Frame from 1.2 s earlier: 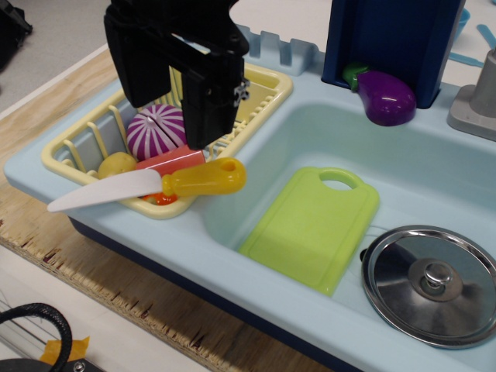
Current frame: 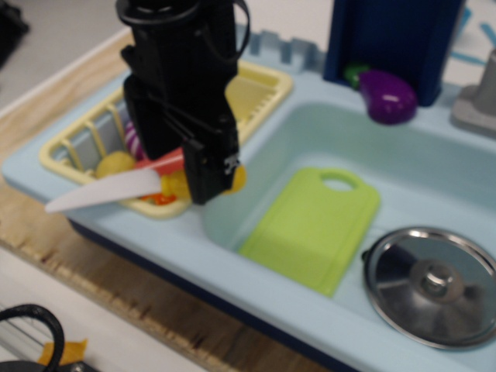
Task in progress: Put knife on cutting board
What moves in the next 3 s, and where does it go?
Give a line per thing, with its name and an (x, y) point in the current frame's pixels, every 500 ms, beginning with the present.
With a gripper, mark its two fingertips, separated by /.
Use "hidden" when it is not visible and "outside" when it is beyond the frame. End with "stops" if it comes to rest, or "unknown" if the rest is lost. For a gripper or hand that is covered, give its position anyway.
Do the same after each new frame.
toy knife with yellow handle: (159, 184) (178, 174) (209, 164) (239, 167) (269, 175) (298, 183) (316, 188)
black robot gripper: (163, 153)/(210, 197) (179, 174)/(211, 206) (201, 174)/(219, 191) (225, 174)/(241, 189) (251, 182)/(268, 198) (277, 190)/(295, 208) (293, 195)/(312, 213)

